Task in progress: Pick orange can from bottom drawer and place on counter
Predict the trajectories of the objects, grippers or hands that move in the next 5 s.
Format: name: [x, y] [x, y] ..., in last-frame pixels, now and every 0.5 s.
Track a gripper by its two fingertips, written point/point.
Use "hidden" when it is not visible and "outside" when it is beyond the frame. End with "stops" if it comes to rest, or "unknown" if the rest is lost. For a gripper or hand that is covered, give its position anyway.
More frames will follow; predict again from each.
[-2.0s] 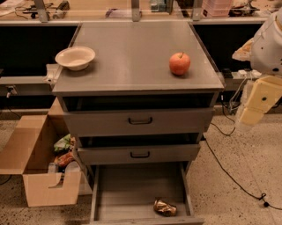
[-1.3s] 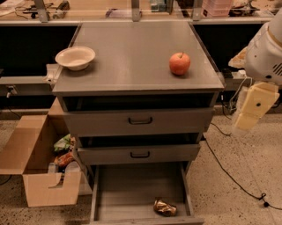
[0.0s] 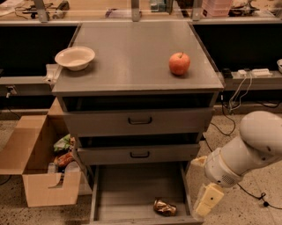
robot gripper: [191, 163]/[197, 218] [189, 170]/[195, 222] [186, 170]/[192, 219] [182, 171]/[188, 216] [178, 173]/[184, 214] [174, 176]/[180, 214] [175, 176]/[179, 214] [180, 175]/[181, 211] [177, 174]/[178, 208] [174, 175]/[175, 208] [171, 176]/[173, 208]

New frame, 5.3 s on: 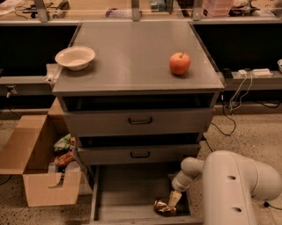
crushed orange can: [165, 208] [165, 208] [165, 208] [165, 208] [166, 208] [166, 207] [166, 203] [165, 202] [164, 197] [163, 193] [163, 192]
robot gripper: [169, 176]/[171, 208] [168, 178]/[169, 210] [168, 180]/[168, 212] [168, 183]/[167, 213] [167, 187]/[168, 214] [166, 192]/[168, 213] [166, 196]/[168, 208] [166, 194]/[167, 207] [165, 191]/[165, 203] [165, 188]/[165, 199] [166, 187]/[167, 198]

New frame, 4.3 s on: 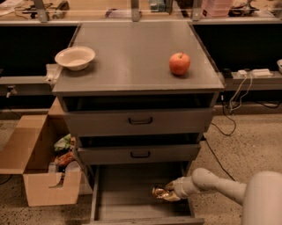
robot gripper: [165, 188]/[164, 199] [166, 187]/[166, 198] [166, 188]/[167, 199] [166, 189]/[167, 200] [167, 191]/[167, 200] [167, 189]/[166, 201] [168, 183]/[167, 206] [168, 181]/[168, 209] [166, 185]/[166, 209] [167, 184]/[167, 204] [168, 182]/[168, 200]

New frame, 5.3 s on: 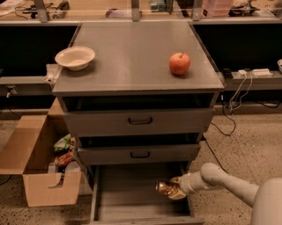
crushed orange can: [167, 189] [165, 189] [163, 188] [161, 189] [161, 188] [157, 182] [151, 173] [148, 167] [146, 138] [146, 113] [149, 105]
robot gripper: [169, 181]/[169, 197] [165, 180]/[167, 198] [162, 179]/[164, 198] [159, 178]/[163, 199] [158, 178]/[163, 199] [155, 169]/[162, 192] [149, 158]/[158, 183] [145, 152]/[155, 177] [143, 124]/[151, 149] [143, 100]/[151, 125] [146, 93]/[153, 117]

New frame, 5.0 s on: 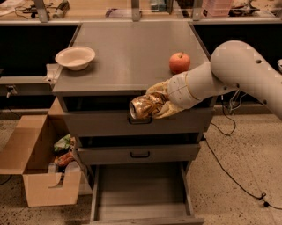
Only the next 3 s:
crushed orange can: [149, 105] [140, 86] [126, 59] stops
robot gripper: [146, 93]/[153, 117] [138, 73]/[145, 98] [127, 46]/[132, 72] [127, 49]/[131, 72] [128, 52]/[131, 72] stops

